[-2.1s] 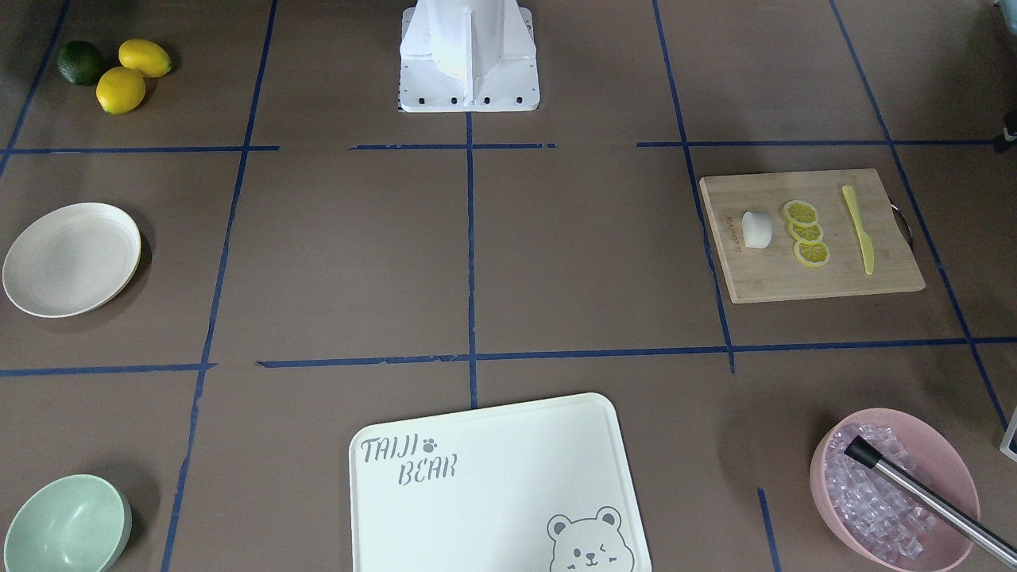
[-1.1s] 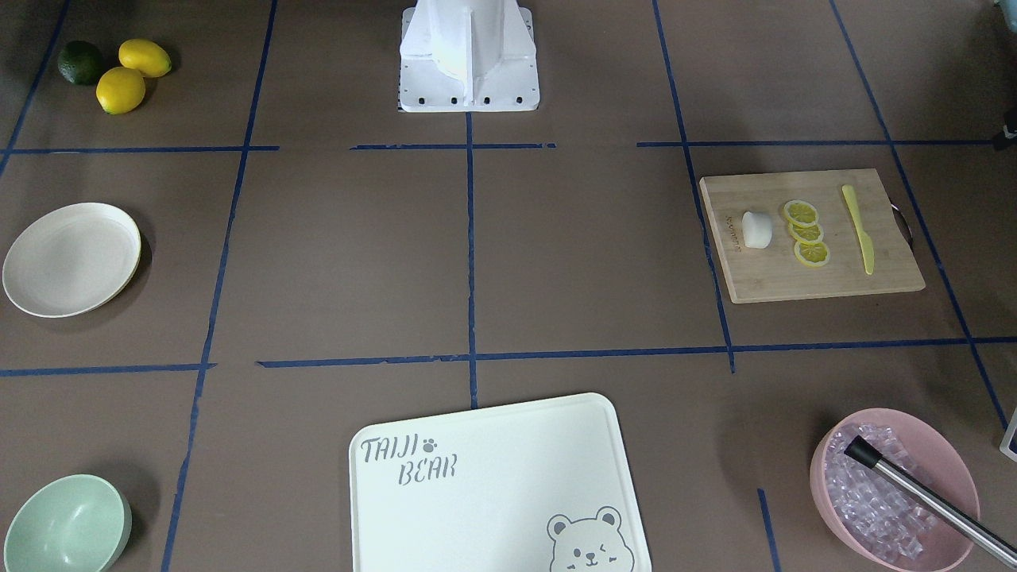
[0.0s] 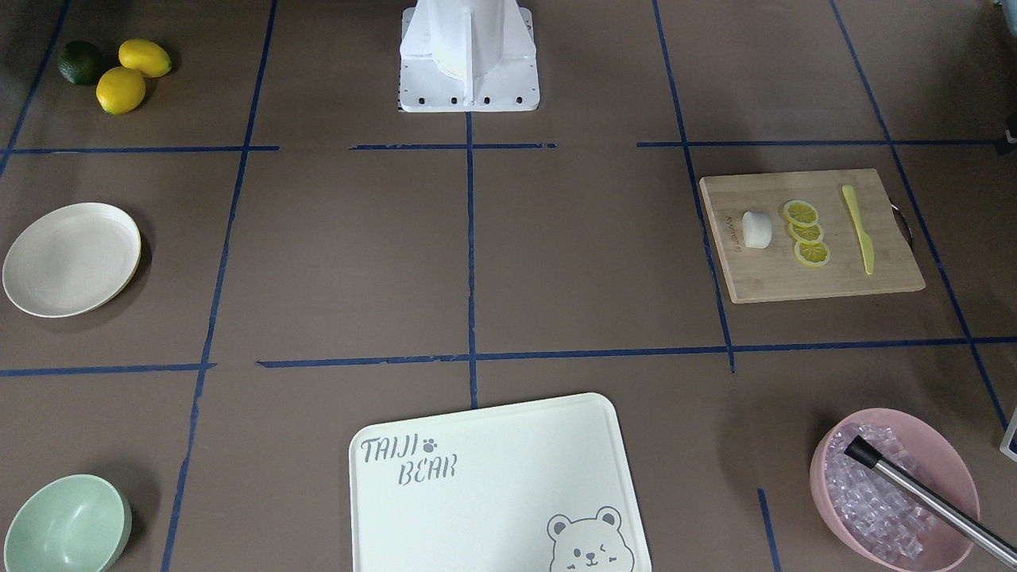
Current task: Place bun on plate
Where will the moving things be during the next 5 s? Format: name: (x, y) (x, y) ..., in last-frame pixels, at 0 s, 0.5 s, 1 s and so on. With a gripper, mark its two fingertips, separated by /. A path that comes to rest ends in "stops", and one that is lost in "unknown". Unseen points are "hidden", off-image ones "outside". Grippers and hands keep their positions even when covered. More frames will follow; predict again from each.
round cream plate: (71, 259) (71, 259) (71, 259) (71, 259) (71, 259) (72, 259) (74, 259) (77, 259) (155, 258) (295, 255) (412, 259)
robot's right gripper: outside outside outside outside (19, 242)/outside (34, 257)/outside (38, 260)/outside (33, 261)/(22, 261) (59, 253)/(56, 254) (197, 262)/(195, 263) (388, 261)/(386, 262)

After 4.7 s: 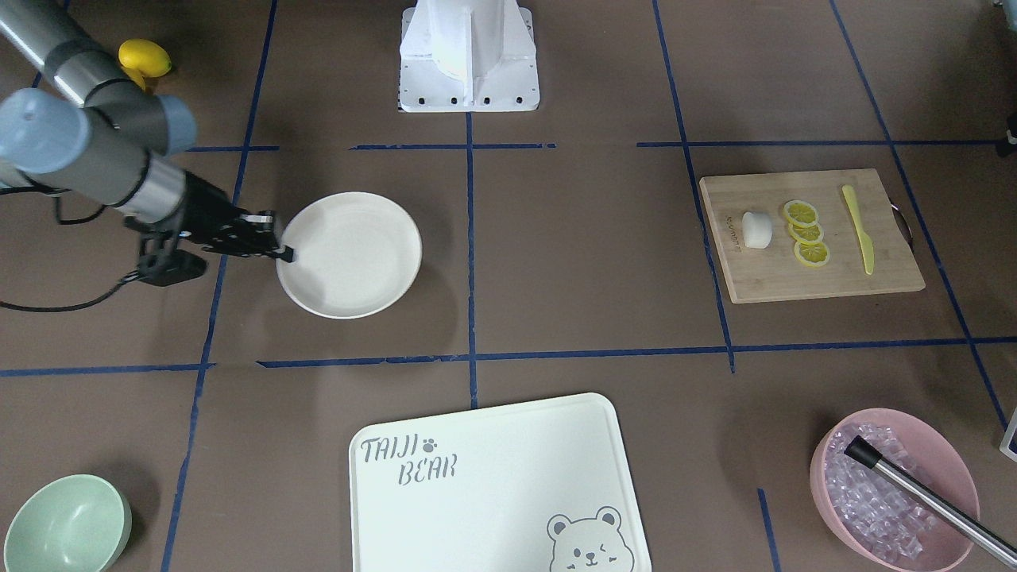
round cream plate: (348, 254) (452, 261) (467, 263) (472, 265) stops
small white bun: (756, 229) (756, 229) (756, 229) (756, 229) (756, 229) (756, 229) (756, 229) (756, 229) (756, 229) (754, 229) (728, 230)
robot's left gripper: outside/(1003, 151) outside/(1003, 152) outside/(1002, 152) outside/(1002, 153) outside/(979, 170) (894, 214)/(839, 205) (811, 235)/(758, 227) (793, 234)/(741, 227) (785, 233)/(735, 227) (770, 234)/(737, 229) (750, 231)/(727, 227)
robot's right gripper: (288, 261)/(285, 262) (412, 267)/(410, 267) (421, 266)/(419, 267) (424, 265)/(416, 266) (387, 260)/(350, 264) (229, 278)/(188, 277) (106, 285)/(53, 292) outside outside stops

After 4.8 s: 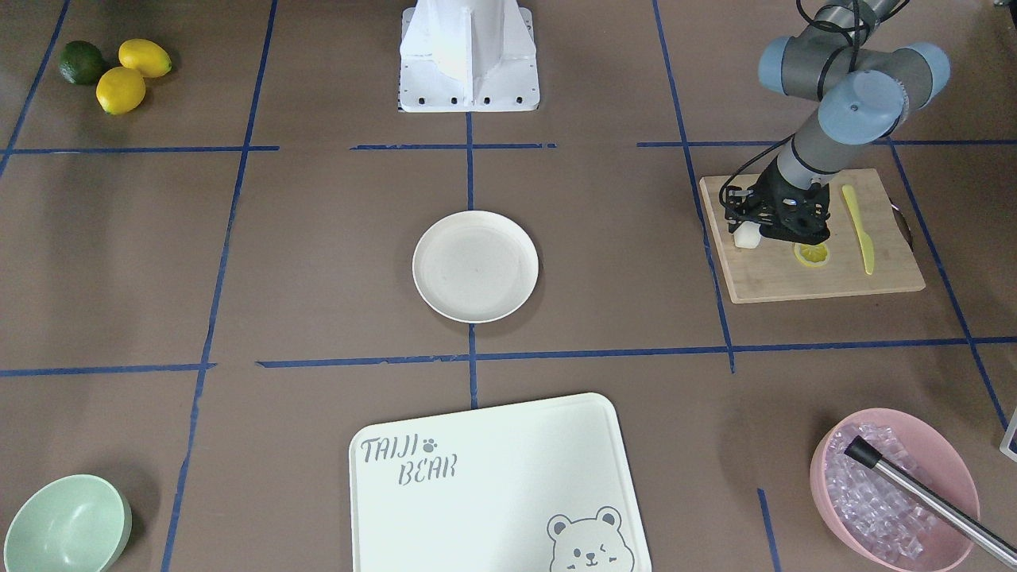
small white bun: (747, 232) (694, 225) (640, 218) (544, 238) (497, 254) (478, 265) (469, 270) stops
robot's left gripper: (757, 233)/(732, 229) (724, 219)/(700, 213) (615, 216)/(590, 211) (530, 239)/(506, 235) (493, 267)/(469, 265) (482, 271)/(459, 269) (489, 269)/(451, 266) (507, 262)/(452, 256) (623, 238)/(566, 229) (835, 207)/(774, 190) (988, 199)/(928, 184)

